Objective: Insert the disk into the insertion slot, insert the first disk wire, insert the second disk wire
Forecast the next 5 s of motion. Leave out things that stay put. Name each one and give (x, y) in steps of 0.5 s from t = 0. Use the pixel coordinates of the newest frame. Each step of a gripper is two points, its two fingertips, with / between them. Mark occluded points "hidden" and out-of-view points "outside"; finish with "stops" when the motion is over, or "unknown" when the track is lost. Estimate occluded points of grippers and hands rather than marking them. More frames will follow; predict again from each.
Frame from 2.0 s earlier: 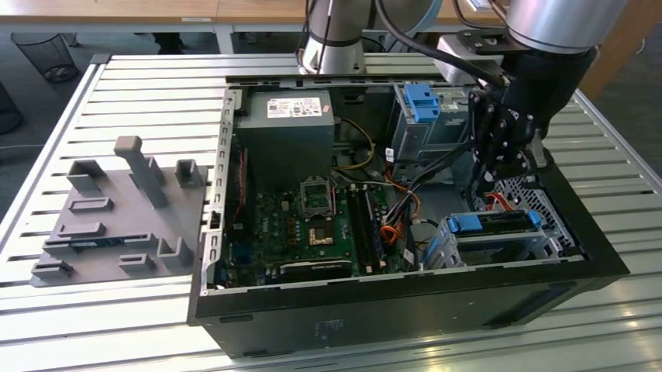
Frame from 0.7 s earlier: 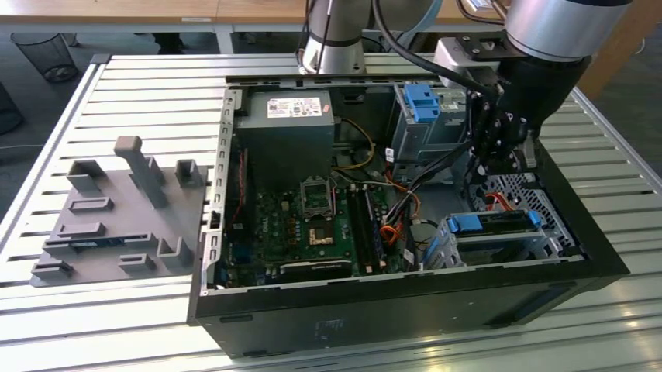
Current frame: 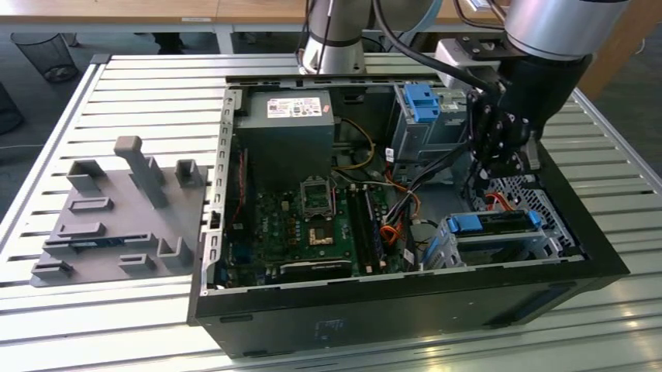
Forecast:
gripper: (476, 182)/(477, 185) (477, 186)/(479, 189) (478, 188)/(480, 191) (475, 181)/(476, 184) (473, 175)/(474, 179) (476, 182)/(478, 186) (477, 185)/(479, 189) (478, 189)/(480, 192) (481, 195)/(482, 198) stops

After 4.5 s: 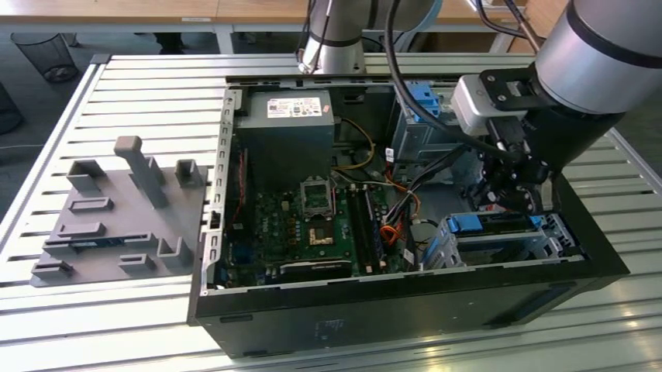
gripper: (482, 197)/(484, 201) (484, 198)/(486, 202) (487, 204)/(488, 208) (489, 206)/(490, 210) (489, 208)/(491, 212) (490, 209)/(492, 213) stops

